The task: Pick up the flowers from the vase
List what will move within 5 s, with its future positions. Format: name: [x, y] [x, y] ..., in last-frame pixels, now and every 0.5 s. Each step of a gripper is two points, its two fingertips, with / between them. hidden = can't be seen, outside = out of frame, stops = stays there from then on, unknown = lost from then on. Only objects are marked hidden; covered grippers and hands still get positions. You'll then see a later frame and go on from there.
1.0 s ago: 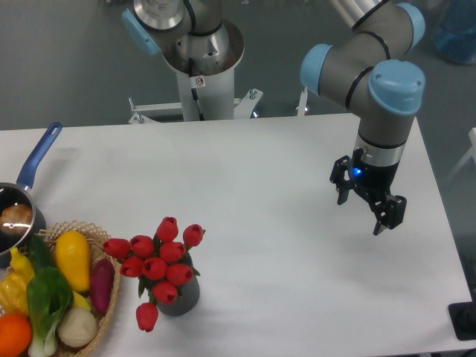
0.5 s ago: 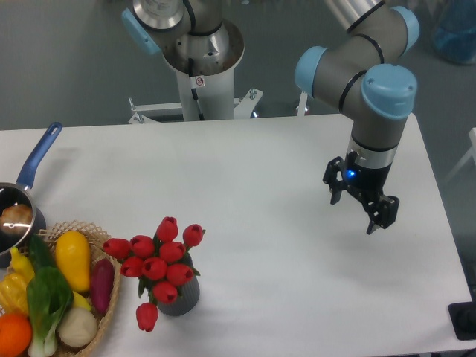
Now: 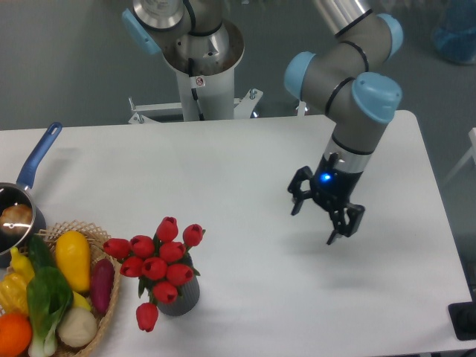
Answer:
red tulip bouquet: [158, 268] [158, 268] [158, 268] [158, 268] [160, 270] [162, 272] [159, 267] [141, 246] [143, 232] [165, 217] [197, 202]
dark grey ribbed vase: [170, 279] [170, 279] [170, 279] [170, 279] [171, 279] [171, 279] [170, 274] [163, 262] [159, 253] stops
gripper: [331, 240]/[297, 214] [258, 259]/[230, 227] [226, 268]/[198, 232] [193, 271]/[163, 231] [189, 273]/[166, 240] [180, 258]/[180, 258] [175, 252]/[175, 252] [152, 224]/[152, 224] [150, 212]/[150, 212] [167, 200]/[167, 200] [197, 185]/[197, 185]

